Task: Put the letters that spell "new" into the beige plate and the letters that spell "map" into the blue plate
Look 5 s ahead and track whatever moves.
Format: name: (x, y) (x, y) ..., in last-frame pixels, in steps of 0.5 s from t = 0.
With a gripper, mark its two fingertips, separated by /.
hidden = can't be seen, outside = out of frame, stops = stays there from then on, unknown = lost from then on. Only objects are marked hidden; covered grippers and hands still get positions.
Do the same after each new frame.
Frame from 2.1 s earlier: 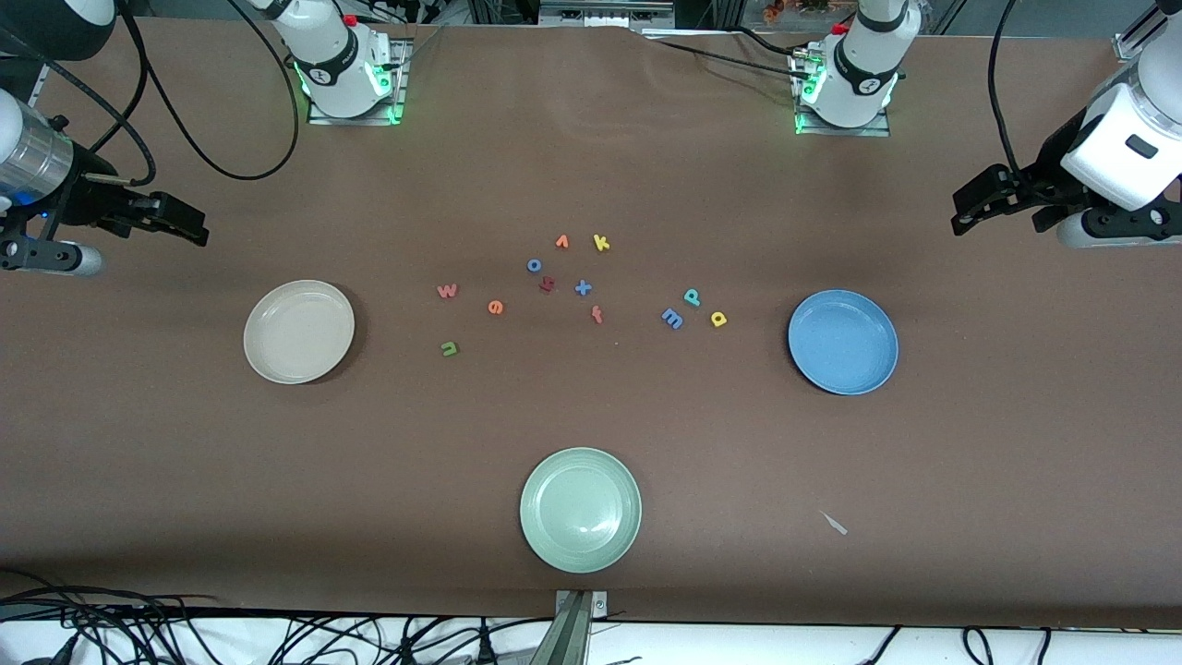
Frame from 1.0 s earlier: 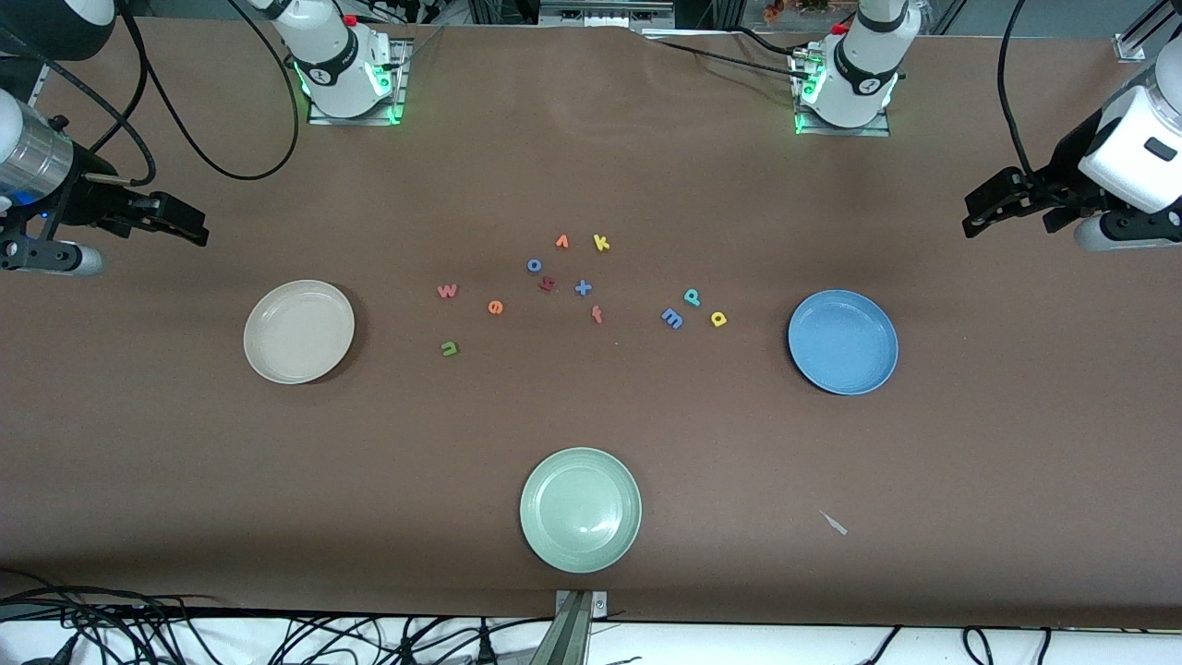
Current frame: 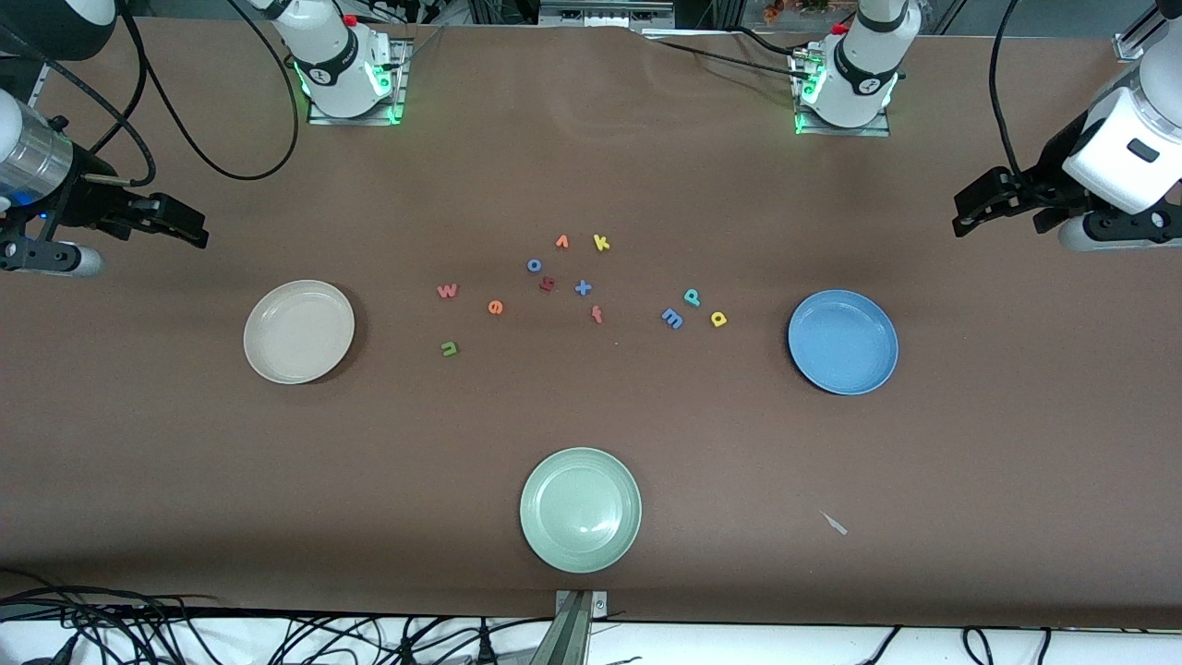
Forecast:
robot's left gripper: (957, 229)/(1032, 225) (957, 233)/(1032, 229) (957, 234)/(1031, 230) (946, 245)/(1018, 241) (896, 263)/(965, 263) (833, 327)/(892, 330) (807, 339)/(865, 342) (767, 345)/(822, 343) (710, 341)/(760, 330) (682, 342)/(724, 316) (658, 326)/(688, 303)
robot's right gripper: (133, 234)/(203, 241) (205, 255)/(273, 251) (328, 299)/(388, 290) (417, 300)/(470, 299) (467, 299)/(515, 303) (468, 302)/(514, 307) (470, 303)/(513, 308) (475, 305)/(511, 309) (480, 307)/(508, 310) stops

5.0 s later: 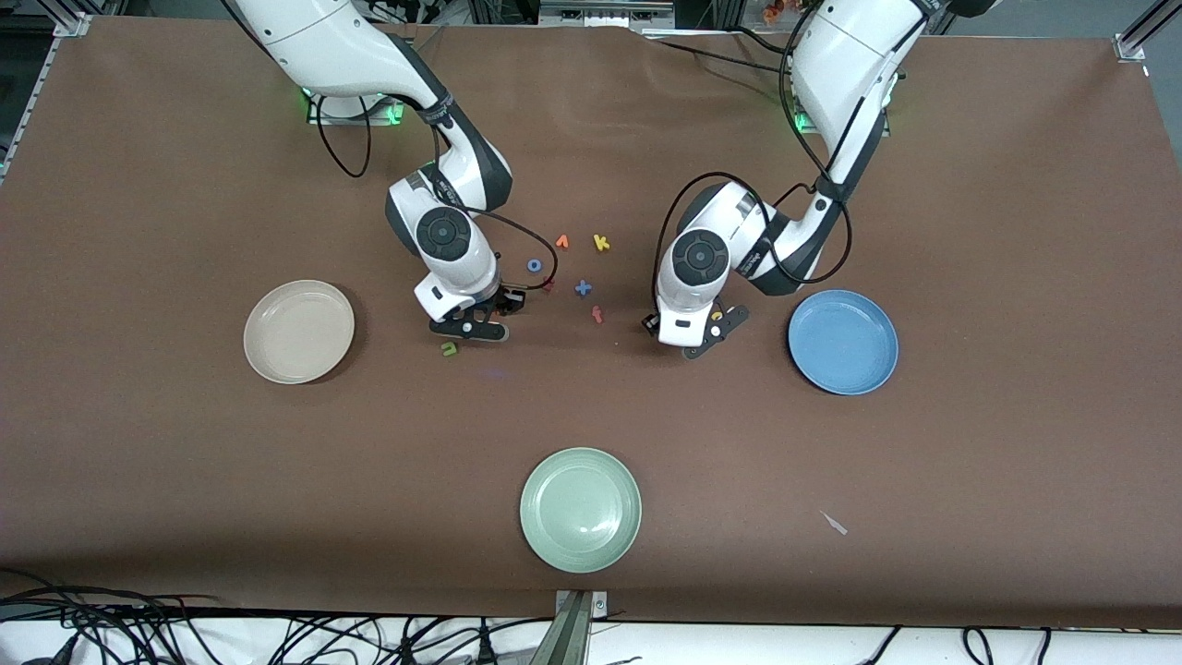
robot's left gripper: (659, 326)/(688, 303) (659, 327)/(683, 308) (663, 322)/(675, 312) (667, 321)/(678, 312) (708, 321)/(720, 312) (726, 320)/(738, 312) (763, 323)/(776, 316) (786, 324)/(800, 318) (808, 327)/(822, 321) stops
robot's right gripper: (488, 310)/(502, 311) (472, 311)/(487, 311) (402, 314)/(417, 312) (341, 323)/(356, 318) (295, 337)/(319, 329) (328, 344)/(376, 326) (388, 343)/(436, 327) (413, 355)/(459, 340) (426, 358)/(464, 344) (433, 358)/(459, 349) (440, 357)/(452, 352)

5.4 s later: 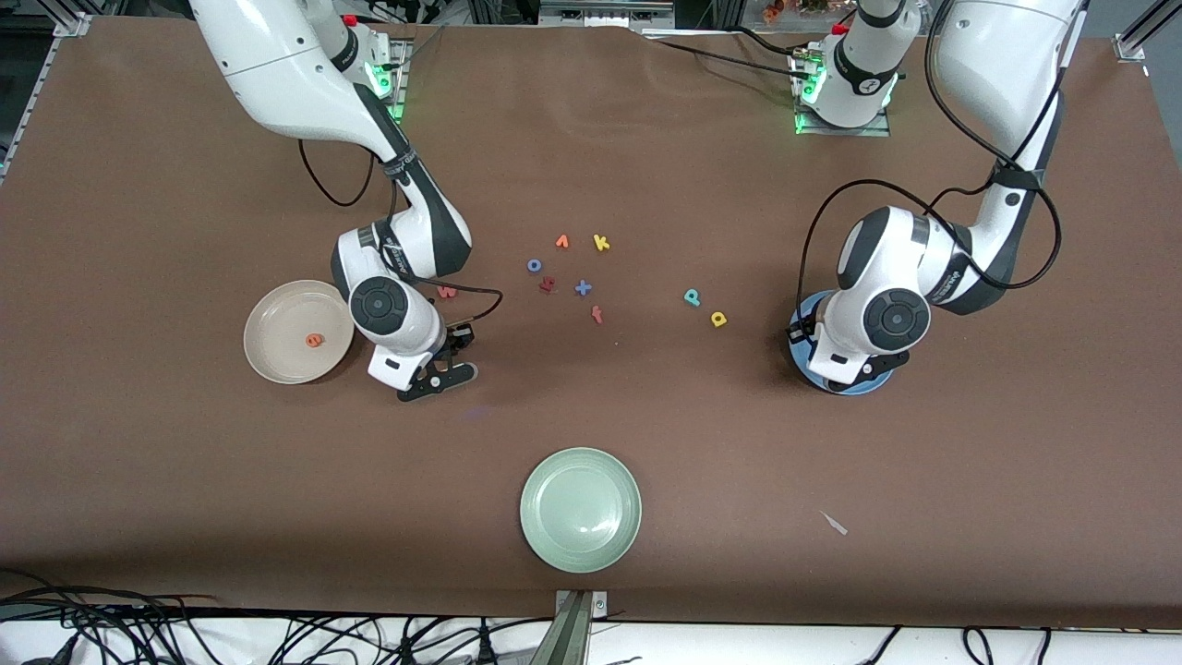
robot's left gripper: (807, 322)/(820, 316) (827, 335)/(840, 329) (816, 344)/(852, 326) (749, 329)/(795, 308) (705, 323)/(747, 302) (693, 321)/(731, 302) (698, 322)/(730, 306) (708, 321)/(720, 315) (724, 319)/(736, 313) (790, 334)/(803, 329) (817, 337)/(831, 332)
robot's right gripper: (438, 355)/(451, 351) (398, 346)/(411, 340) (357, 343)/(369, 335) (341, 338)/(353, 330) (314, 328)/(329, 318) (338, 327)/(374, 292) (397, 328)/(424, 288) (424, 320)/(438, 277) (432, 316)/(440, 273) (437, 313)/(444, 270) (444, 306)/(447, 278)

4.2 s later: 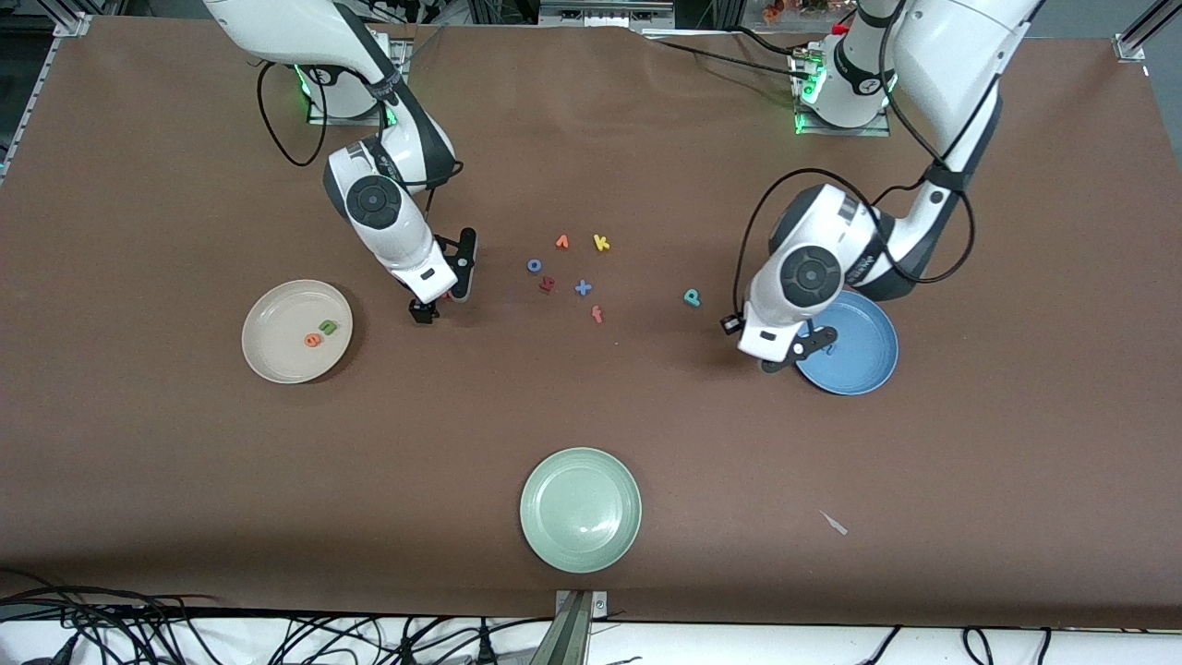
robot's left gripper: (742, 320)/(754, 314) (813, 339)/(827, 334) (814, 337)/(834, 330) (797, 338)/(846, 323) (785, 339)/(833, 324) (741, 333)/(788, 312) (739, 334)/(786, 312) (699, 323)/(742, 298) (675, 314)/(712, 293) (668, 300)/(701, 282) (674, 301)/(701, 287)
robot's right gripper: (433, 315)/(441, 272) (441, 310)/(447, 270) (445, 302)/(447, 285) (439, 302)/(441, 289) (361, 306)/(365, 292) (292, 323)/(299, 310) (271, 342)/(289, 312) (272, 334)/(308, 294) (266, 305)/(316, 274) (261, 246)/(325, 230) (152, 203)/(225, 195)

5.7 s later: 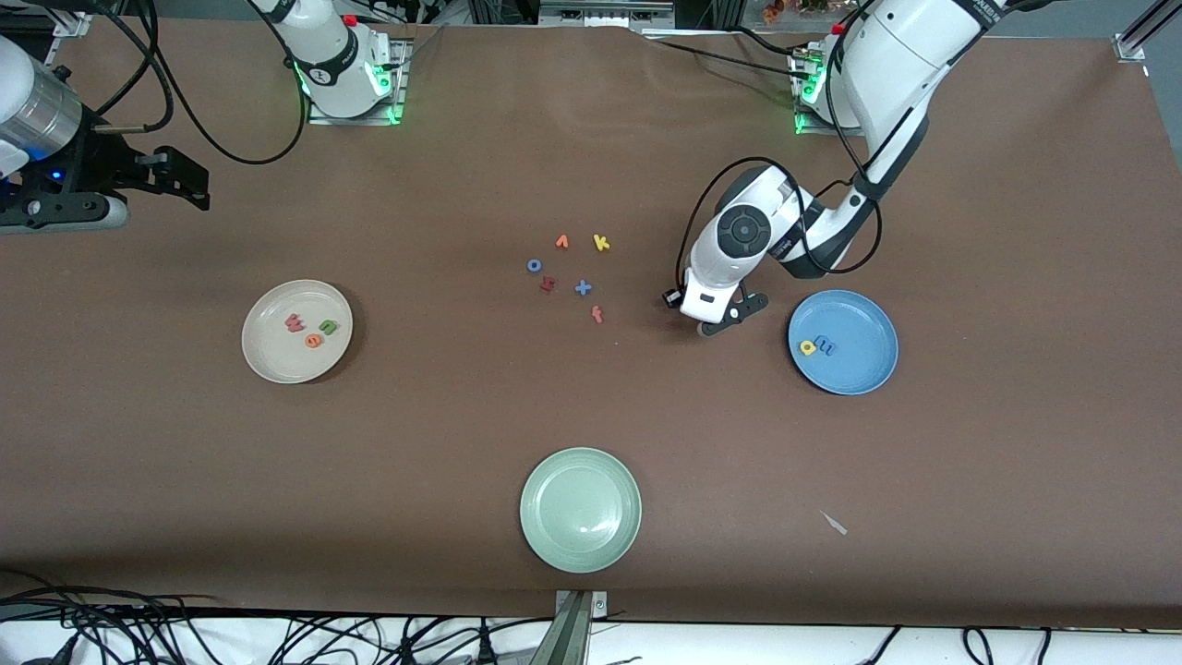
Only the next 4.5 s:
robot's left gripper: (682, 300)/(695, 294) (699, 300)/(712, 293) (732, 299)/(746, 292) (774, 315)/(789, 309) (799, 323)/(815, 318) (821, 327)/(837, 322) (825, 339)/(853, 331) (806, 342)/(858, 328) (792, 275)/(855, 259) (857, 262)/(928, 254)

